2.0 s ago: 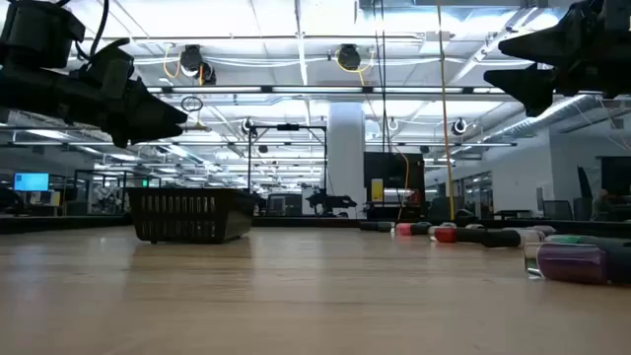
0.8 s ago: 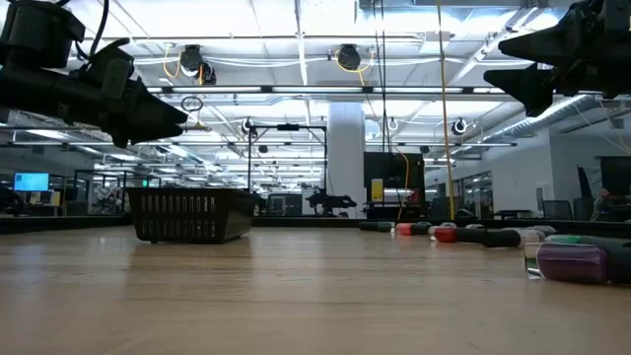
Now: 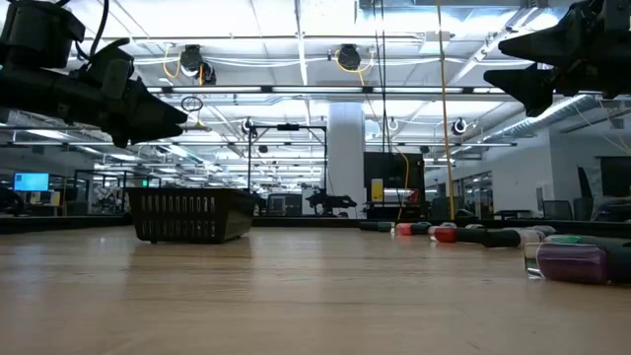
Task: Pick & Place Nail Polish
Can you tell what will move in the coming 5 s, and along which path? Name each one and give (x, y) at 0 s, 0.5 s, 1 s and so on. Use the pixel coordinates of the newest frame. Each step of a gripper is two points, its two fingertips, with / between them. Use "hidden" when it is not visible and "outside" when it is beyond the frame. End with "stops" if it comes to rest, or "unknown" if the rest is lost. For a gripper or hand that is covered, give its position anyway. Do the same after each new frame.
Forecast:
robot's right gripper: (498, 72)/(485, 94) (499, 63)/(485, 89) (492, 63)/(485, 86) (492, 145)/(490, 148) (525, 205)/(504, 200) (535, 230)/(521, 225) (485, 210)/(491, 211) (473, 232)/(488, 233) (446, 221)/(462, 225) (432, 200)/(441, 200) (447, 212)/(462, 212)

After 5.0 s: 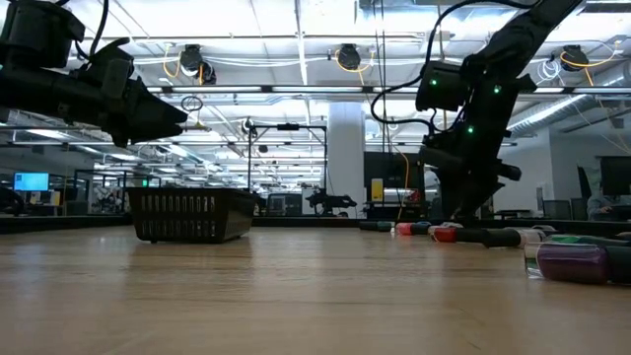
pale yellow nail polish bottle: (463, 228) (480, 229) (501, 231) (501, 231) (500, 231) (496, 230) (480, 214) (437, 142) (400, 124) (339, 133) (308, 126)
robot's left gripper: (185, 130)/(188, 117) (185, 130)/(188, 116) (185, 130)/(188, 117) (185, 130)/(188, 117) (185, 130)/(188, 117) (185, 130)/(188, 117) (185, 130)/(188, 116) (185, 130)/(188, 117) (186, 113)/(191, 91) (235, 119)/(244, 93) (300, 129)/(313, 103)
robot's right gripper: (447, 212)/(462, 212) (446, 228)/(463, 230) (455, 205)/(457, 207) (515, 210)/(501, 209) (520, 234)/(503, 229) (512, 243)/(505, 240) (474, 207)/(471, 206) (425, 125)/(423, 125) (404, 127)/(403, 126) (335, 141)/(335, 138) (312, 130)/(313, 127)

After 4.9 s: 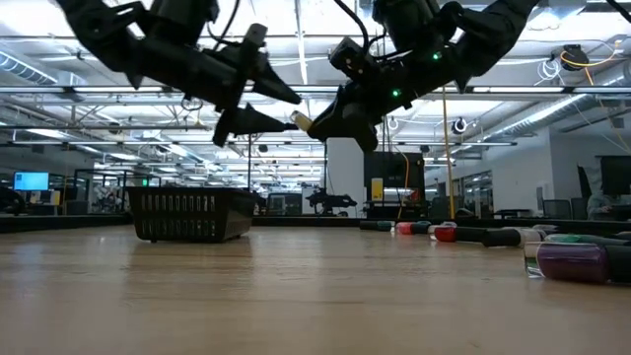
pale yellow nail polish bottle: (309, 126) (308, 126) (275, 149) (243, 172) (210, 195) hidden hidden hidden hidden hidden hidden
robot's left gripper: (290, 128)/(303, 102) (315, 136)/(329, 113) (318, 126)/(321, 122) (255, 120)/(256, 117) (216, 191)/(218, 191) (211, 210)/(215, 212) (237, 160)/(245, 156) (267, 122)/(275, 117) (265, 127)/(274, 123) stops
robot's right gripper: (313, 130)/(313, 127) (312, 131)/(313, 128) (315, 134)/(317, 130) (345, 110)/(356, 107) (363, 91)/(374, 93) (364, 96)/(375, 99) (427, 148)/(440, 150) (523, 197)/(554, 196) (537, 234)/(572, 234) (546, 239)/(568, 238) (551, 240)/(562, 239)

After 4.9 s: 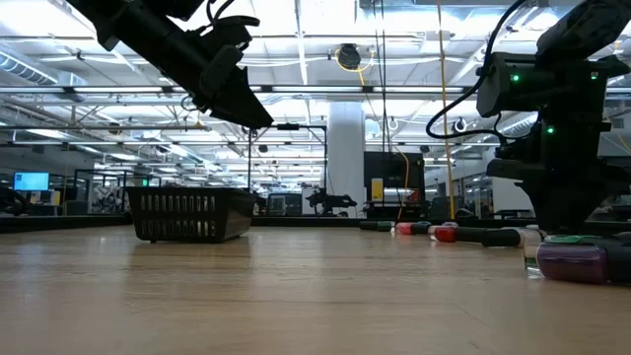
lavender nail polish bottle: (550, 233) (508, 224) (399, 99) hidden (395, 137) (396, 119) (393, 84) (398, 118) (398, 140) (394, 128) (392, 124)
robot's left gripper: (265, 128)/(274, 124) (264, 129)/(274, 124) (268, 122)/(281, 113) (273, 114)/(287, 102) (276, 112)/(289, 99) (275, 113)/(289, 98) (306, 113)/(315, 95) (324, 56)/(315, 25) (318, 89)/(325, 57) (315, 98)/(326, 67) (369, 123)/(384, 92)
robot's right gripper: (550, 239)/(562, 239) (507, 224)/(511, 225) (397, 97)/(396, 100) outside (391, 87)/(387, 90) (402, 117)/(403, 113) (377, 98)/(376, 98) (438, 80)/(431, 86) (400, 145)/(401, 142) (396, 133)/(396, 130) (392, 127)/(392, 124)

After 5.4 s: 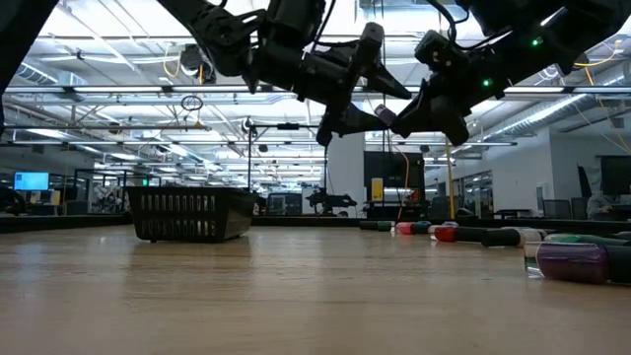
lavender nail polish bottle: (392, 121) (389, 121) (373, 113) (288, 119) (217, 182) hidden hidden hidden hidden hidden hidden
robot's left gripper: (395, 123)/(413, 94) (393, 126)/(397, 121) (374, 114)/(378, 110) (288, 117)/(291, 115) (208, 182)/(211, 179) (194, 201)/(208, 188) (231, 147)/(245, 117) (255, 106)/(265, 81) (258, 122)/(269, 100) (260, 138)/(272, 118) (260, 137)/(272, 118)
robot's right gripper: (393, 126)/(394, 123) (393, 128)/(394, 125) (399, 137)/(403, 131) (420, 116)/(425, 113) (421, 107)/(427, 106) (422, 110)/(428, 110) (424, 117)/(423, 122) (508, 148)/(483, 165) (527, 228)/(503, 229) (512, 253)/(489, 248) (505, 260)/(499, 258)

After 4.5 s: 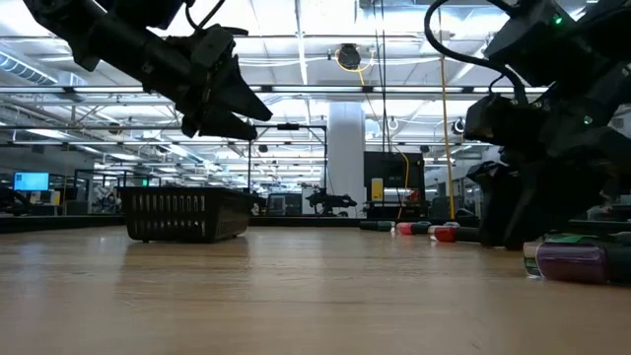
nude pink nail polish bottle: (514, 238) (515, 237) (454, 161) (385, 75) (374, 55) (374, 48) (374, 47) (372, 42) (370, 35) (357, 39) (295, 89)
robot's left gripper: (260, 138)/(272, 118) (260, 137)/(272, 118) (266, 127)/(278, 105) (281, 84)/(290, 59) (310, 81)/(319, 54) (374, 65)/(393, 44) (385, 65)/(403, 45) (394, 52)/(399, 45) (390, 53)/(396, 46) (382, 51)/(387, 46) (303, 115)/(307, 114)
robot's right gripper: (512, 253)/(489, 248) (505, 260)/(499, 258) (408, 133)/(405, 135) (365, 49)/(362, 53) (362, 25)/(360, 29) (363, 24)/(360, 29) (364, 22)/(361, 27) (363, 24)/(361, 29) (370, 10)/(359, 31) (413, 14)/(402, 41) (443, 30)/(438, 51)

